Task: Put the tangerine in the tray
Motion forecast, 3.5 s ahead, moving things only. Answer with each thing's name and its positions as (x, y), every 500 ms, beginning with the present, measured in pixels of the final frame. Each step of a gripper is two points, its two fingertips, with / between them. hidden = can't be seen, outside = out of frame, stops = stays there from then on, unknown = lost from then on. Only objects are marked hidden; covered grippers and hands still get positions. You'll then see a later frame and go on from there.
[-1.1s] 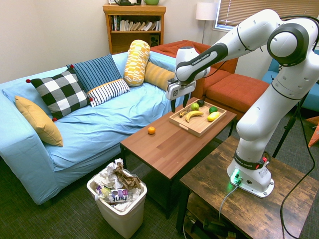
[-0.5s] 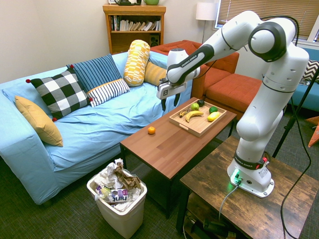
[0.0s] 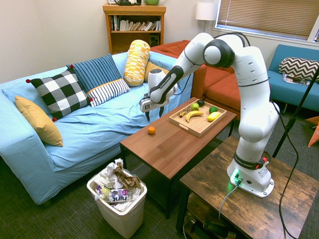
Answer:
orange tangerine: (152, 130) (152, 130) (152, 130) (154, 128) (167, 118) (184, 113) (196, 118) (196, 122)
robot gripper: (149, 121)/(160, 117) (146, 129)/(157, 125) (145, 134)/(156, 129) (149, 132)/(158, 128) (163, 120)/(171, 117) (181, 115)/(187, 112) (193, 120)/(198, 117) (194, 125)/(199, 121)

